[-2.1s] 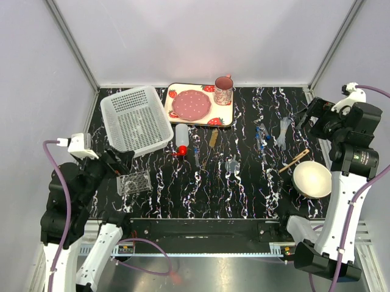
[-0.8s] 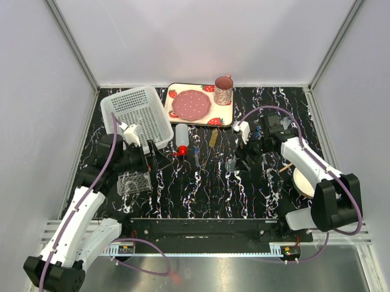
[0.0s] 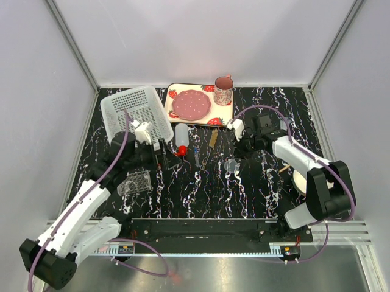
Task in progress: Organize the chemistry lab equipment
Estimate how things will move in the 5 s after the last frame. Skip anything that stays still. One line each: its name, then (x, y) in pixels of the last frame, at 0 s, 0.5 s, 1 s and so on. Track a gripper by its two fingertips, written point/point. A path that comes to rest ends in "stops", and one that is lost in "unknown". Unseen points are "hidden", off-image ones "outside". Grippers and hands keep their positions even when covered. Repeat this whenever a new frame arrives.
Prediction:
clear plastic funnel: (232, 164) (224, 169) (220, 172) (218, 173) (217, 173) (214, 171) (196, 166) (139, 135) (142, 131) stops
robot's left gripper: (166, 160)/(181, 160) (202, 161)/(216, 172) (221, 158)/(233, 170) (226, 159)/(233, 166) (227, 163)/(228, 164) (224, 164)/(225, 165) (205, 157)/(205, 157) (141, 126)/(142, 125) (146, 127)/(147, 127) (135, 124)/(148, 118) (121, 138)/(138, 131)
robot's right gripper: (234, 156)/(234, 155) (230, 159)/(230, 158) (227, 160)/(228, 160) (227, 160)/(227, 159) (227, 159)/(227, 158) (228, 158)/(228, 157) (232, 155)/(234, 152) (234, 155)/(237, 151) (235, 156)/(238, 152) (238, 156)/(242, 151) (243, 157)/(250, 150)

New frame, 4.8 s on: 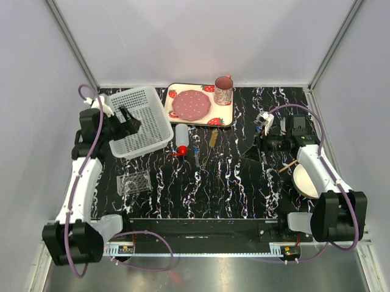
wash bottle with red cap: (182, 139) (182, 139) (182, 139) (182, 139) (182, 139) (181, 138) (186, 129) (189, 135) (187, 138) (161, 129) (138, 120)
robot's left gripper: (122, 128)/(139, 122) (129, 149)/(144, 144) (133, 156)/(148, 152) (133, 155)/(148, 152) (133, 155)/(148, 152) (134, 155)/(149, 152) (148, 155)/(156, 148) (175, 142)/(186, 137) (189, 135)/(194, 133) (159, 125)/(164, 123) (136, 116)/(141, 114)
robot's right gripper: (242, 156)/(248, 149) (244, 153)/(251, 148) (213, 154)/(221, 152) (182, 149)/(193, 150) (180, 151)/(190, 153) (182, 151)/(187, 152) (188, 145)/(193, 145) (195, 153)/(198, 152) (196, 157)/(198, 155) (215, 155)/(219, 143) (228, 158)/(233, 145)

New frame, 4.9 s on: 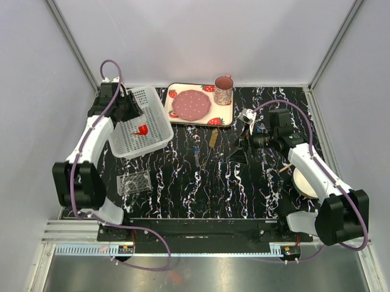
wash bottle with red cap: (138, 119) (139, 128) (136, 127) (132, 127) (129, 127) stops
bundle of clear plastic pipettes: hidden hidden hidden hidden (283, 133) (283, 133) (283, 133) (285, 134) (274, 130) (258, 137) (253, 141)
robot's left gripper: (136, 114)/(141, 112) (129, 121)/(141, 117) (114, 118)/(134, 114) (124, 144)/(143, 141) (134, 147)/(151, 146) (136, 147)/(153, 147) (137, 148)/(153, 147) (144, 148)/(158, 148) (179, 153)/(184, 155) (216, 139)/(221, 140) (238, 133)/(247, 135)
robot's right gripper: (227, 158)/(232, 145) (231, 156)/(237, 143) (239, 152)/(249, 140) (252, 150)/(268, 143) (269, 140)/(287, 141) (276, 132)/(293, 137) (278, 133)/(290, 137) (285, 135)/(287, 136) (275, 125)/(277, 126) (251, 142)/(251, 141) (249, 143)/(249, 143)

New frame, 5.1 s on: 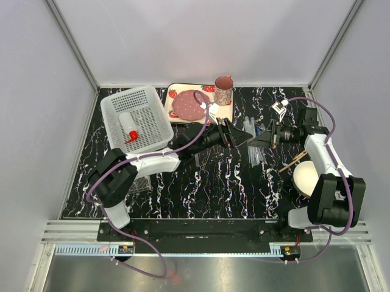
bundle of clear plastic pipettes: (252, 142) (252, 142) (251, 143) (225, 143) (194, 137) (164, 128) (147, 125) stops
robot's left gripper: (242, 133)/(252, 135) (249, 132)/(255, 133) (252, 132)/(254, 132) (229, 134)/(231, 134) (160, 118)/(162, 117) (138, 115)/(141, 114) (125, 114)/(138, 107) (113, 128)/(132, 124) (133, 149)/(149, 148) (136, 152)/(151, 152) (139, 153)/(153, 152)
robot's right gripper: (249, 144)/(249, 143) (248, 144)/(248, 144) (248, 145)/(248, 144) (248, 148)/(249, 143) (248, 151)/(251, 145) (248, 152)/(251, 145) (248, 153)/(253, 146) (252, 144)/(261, 134) (230, 153)/(239, 141) (240, 157)/(249, 144) (288, 171)/(291, 154)

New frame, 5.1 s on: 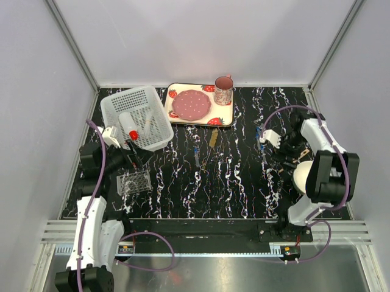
wooden test tube clamp: (294, 161) (294, 161) hidden (296, 156) (285, 148) (258, 144) (245, 152) (243, 151) (241, 153) (205, 142) (161, 124)
robot's left gripper: (139, 153)/(153, 152) (140, 153)/(153, 152) (141, 154)/(154, 154) (141, 155)/(155, 154) (144, 156)/(157, 155) (180, 160)/(192, 161) (236, 148)/(253, 147) (233, 154)/(246, 156) (244, 151)/(245, 151) (215, 153)/(216, 153) (151, 118)/(152, 118)
robot's right gripper: (286, 171)/(288, 156) (286, 179)/(284, 166) (287, 169)/(285, 160) (282, 158)/(282, 158) (279, 136)/(279, 136) (257, 128)/(257, 128) (244, 142)/(244, 142) (243, 139)/(243, 139) (243, 139)/(243, 139) (243, 142)/(245, 143) (244, 144)/(246, 143)

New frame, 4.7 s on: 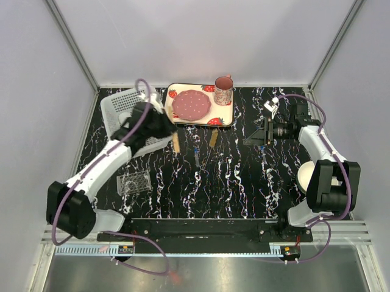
wooden test tube clamp: (174, 130) (149, 118) (147, 124) (149, 129) stops
robot's left gripper: (177, 129)/(177, 129) (148, 117)/(149, 117) (144, 119)/(145, 119) (133, 119)/(146, 116) (115, 116)/(136, 111) (125, 125)/(144, 120) (178, 142)/(194, 145) (206, 146)/(216, 148) (211, 149)/(216, 150) (210, 151)/(213, 151) (214, 151)/(214, 151)

